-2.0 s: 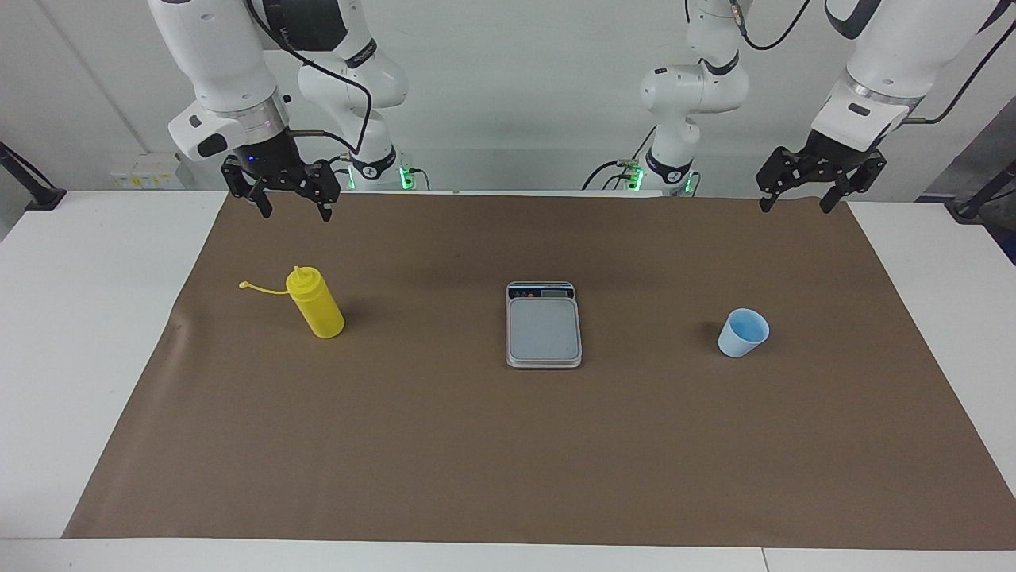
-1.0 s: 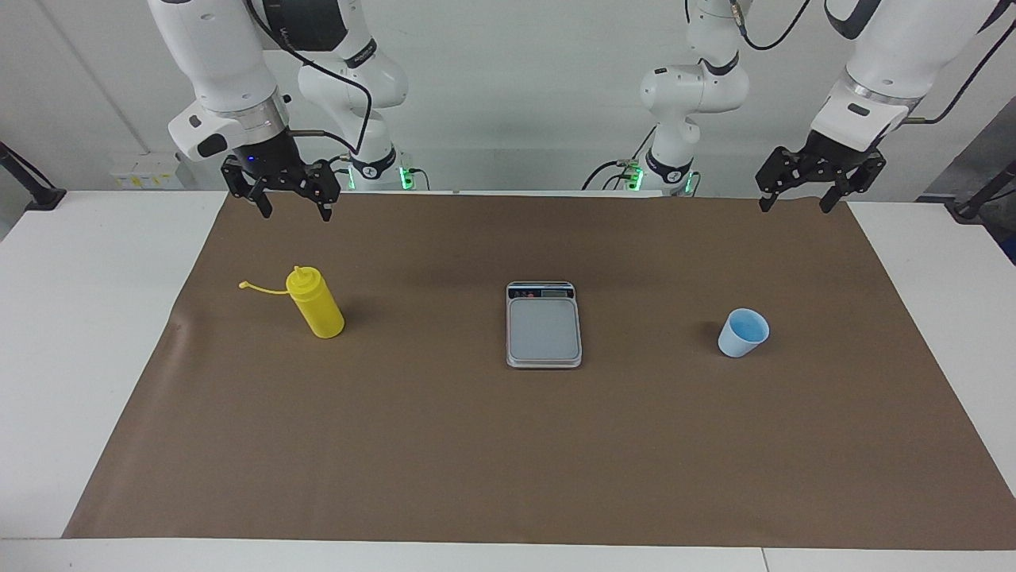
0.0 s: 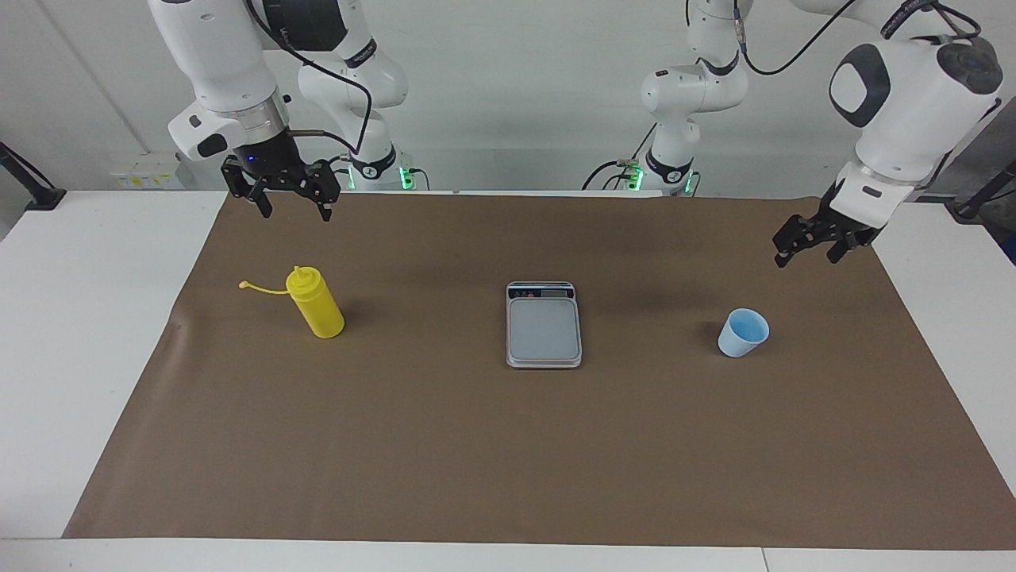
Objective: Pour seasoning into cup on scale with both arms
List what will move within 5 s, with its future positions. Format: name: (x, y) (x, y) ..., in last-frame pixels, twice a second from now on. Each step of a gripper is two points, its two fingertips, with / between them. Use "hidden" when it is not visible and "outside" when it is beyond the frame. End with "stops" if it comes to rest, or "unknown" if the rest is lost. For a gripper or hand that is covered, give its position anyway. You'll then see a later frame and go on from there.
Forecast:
light blue cup: (743, 332) (743, 332) (743, 332) (743, 332) (743, 332) (760, 324) (766, 314) (658, 295) (602, 296) (567, 305) (555, 308)
robot's left gripper: (786, 259)/(836, 254) (769, 310)/(813, 304) (759, 327)/(800, 320) (747, 331)/(786, 324) (759, 332)/(765, 331) (782, 325)/(784, 325) (774, 307)/(777, 306) (675, 296)/(677, 295) (618, 294)/(620, 294) (581, 306)/(583, 305) (564, 308)/(566, 307)

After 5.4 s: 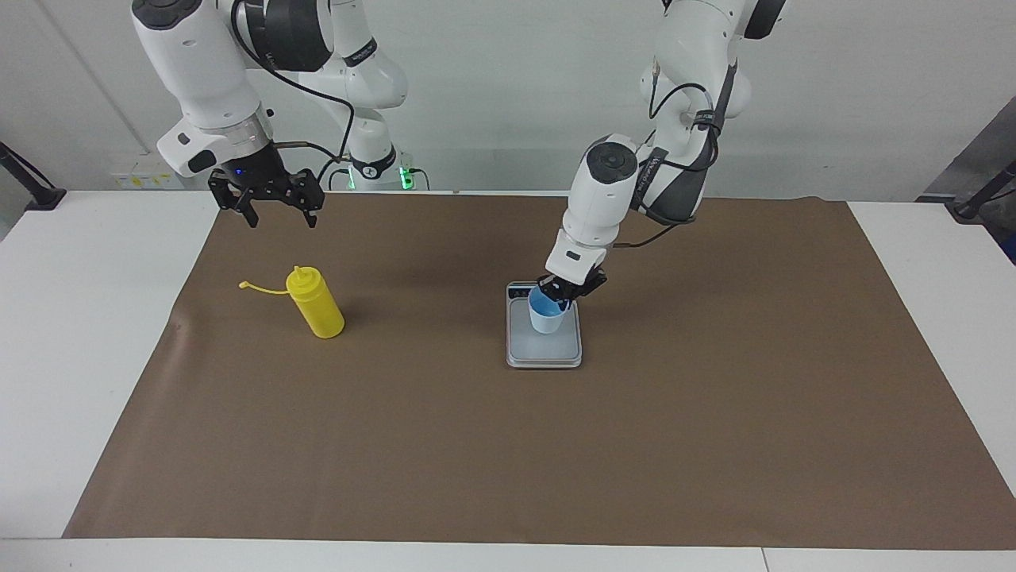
robot's left gripper: (563, 309)/(565, 308) (561, 310)/(563, 309) (549, 310)/(573, 306) (589, 300)/(633, 291) (680, 266)/(731, 261) (738, 238)/(793, 237) (776, 231)/(831, 230) (772, 229)/(827, 230) (775, 219)/(831, 220) (772, 208)/(828, 210) (765, 203)/(821, 206)
robot's right gripper: (256, 223)/(311, 224) (253, 228)/(308, 224) (243, 245)/(296, 232) (242, 269)/(290, 246) (253, 288)/(293, 260) (272, 313)/(308, 284) (300, 324)/(333, 294) (312, 326)/(345, 296) (318, 329)/(352, 298) (323, 333)/(357, 304) (330, 337)/(362, 309)

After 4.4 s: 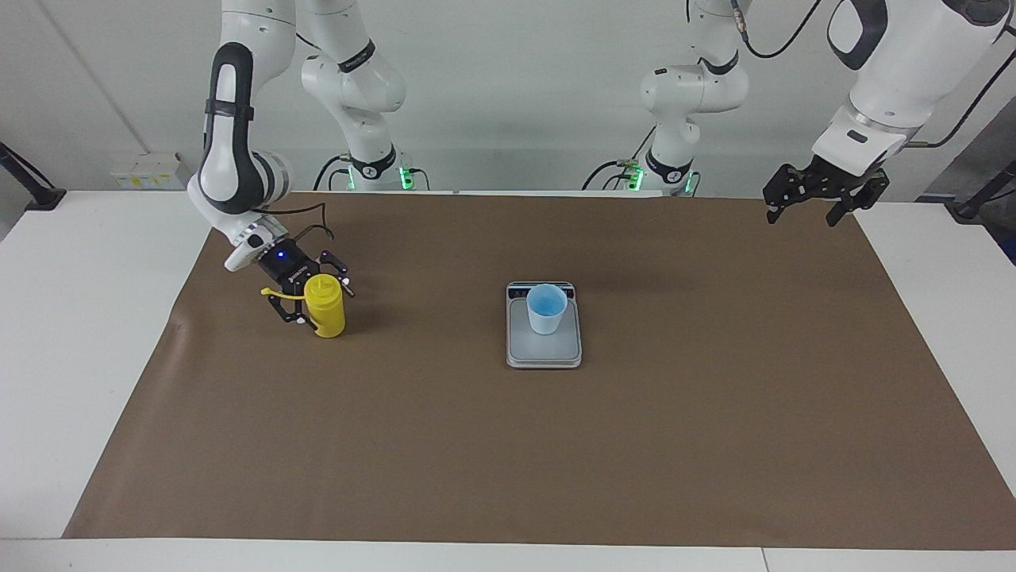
yellow squeeze bottle: (325, 305) (332, 310) (337, 316) (349, 321) (374, 326) (396, 329) (406, 332) (403, 337) (394, 343) (405, 341) (427, 332)
robot's right gripper: (322, 332)/(357, 302) (326, 337)/(360, 307) (339, 340)/(359, 322) (354, 351)/(374, 334) (377, 354)/(395, 338) (397, 358)/(415, 343) (408, 361)/(425, 350) (402, 368)/(419, 357) (395, 374)/(409, 362) (410, 371)/(421, 357) (424, 364)/(430, 350)

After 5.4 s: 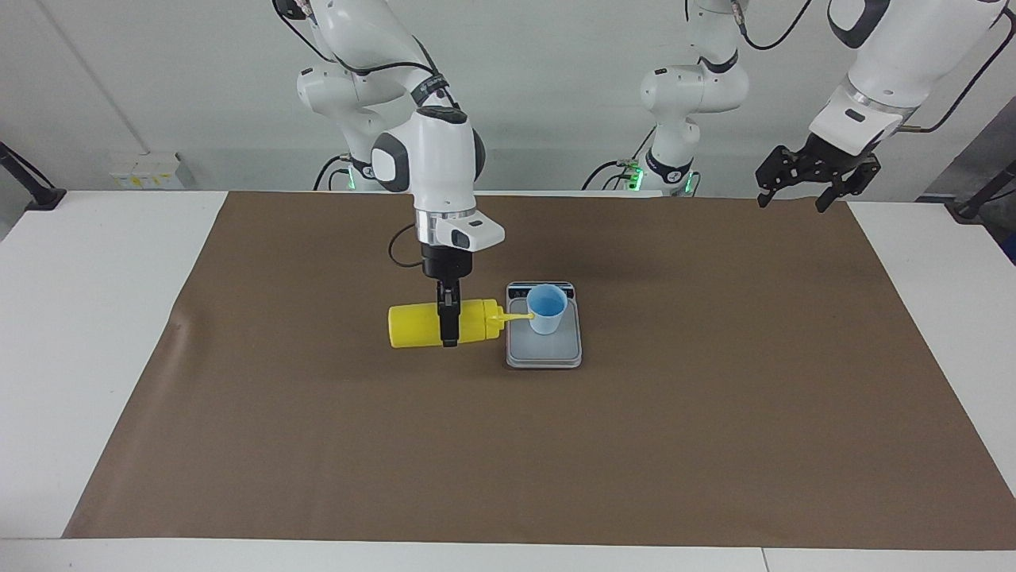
yellow squeeze bottle: (446, 323) (467, 321) (477, 319) (481, 316) (484, 315) (484, 315) (484, 313) (482, 311) (477, 311) (466, 307) (428, 307)
robot's right gripper: (448, 352)/(449, 339) (468, 353)/(463, 341) (488, 343)/(478, 333) (488, 341)/(477, 331) (493, 339)/(481, 329) (493, 338)/(481, 329) (494, 338)/(482, 329) (488, 338)/(481, 328) (480, 339)/(482, 328) (476, 331)/(484, 319) (430, 337)/(443, 322)

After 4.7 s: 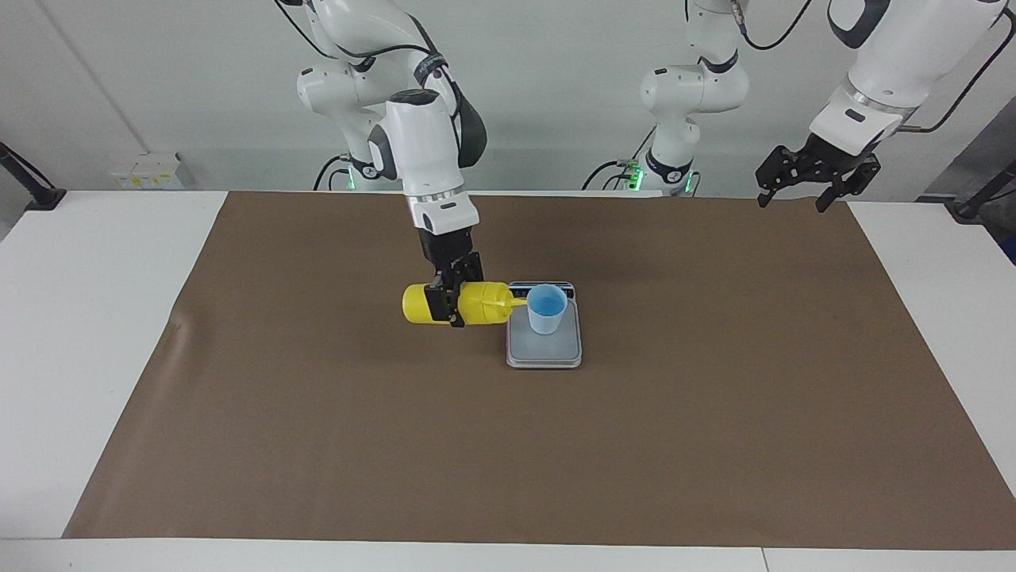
yellow squeeze bottle: (459, 304) (405, 310) (368, 315) (323, 319) (297, 326) (292, 338) stops
robot's right gripper: (458, 333)/(470, 320) (406, 341)/(419, 325) (350, 346)/(366, 329) (312, 347)/(331, 329) (304, 353)/(324, 337) (299, 364)/(318, 348) (289, 367)/(325, 339) (290, 362)/(330, 331) (259, 345)/(297, 317) (215, 329)/(253, 302) (167, 308)/(207, 278)

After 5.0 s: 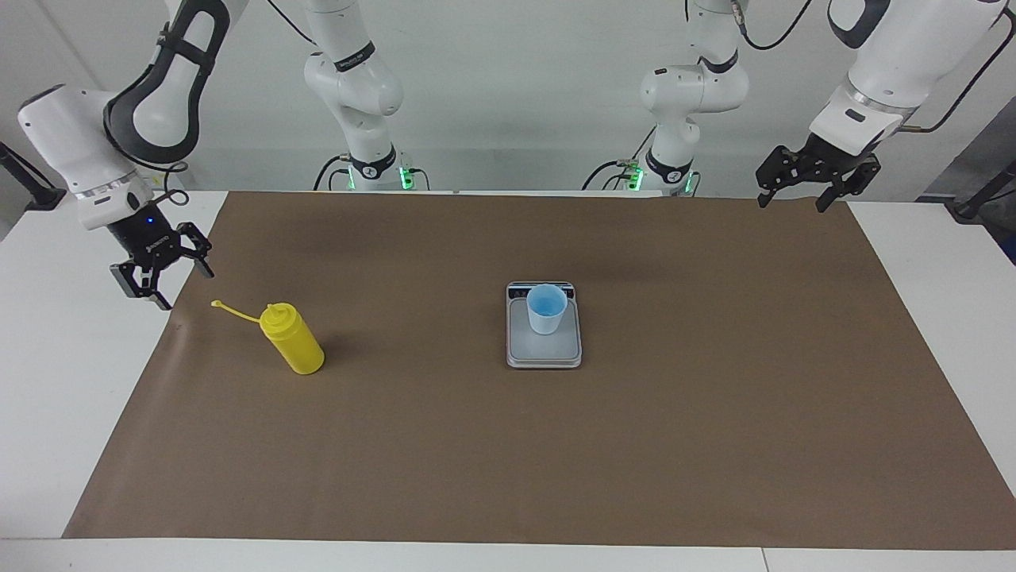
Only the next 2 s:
robot's right gripper: (167, 308)/(207, 278) (185, 280)/(234, 251) (218, 266)/(276, 254) (237, 240)/(296, 244) (243, 242)/(300, 248)

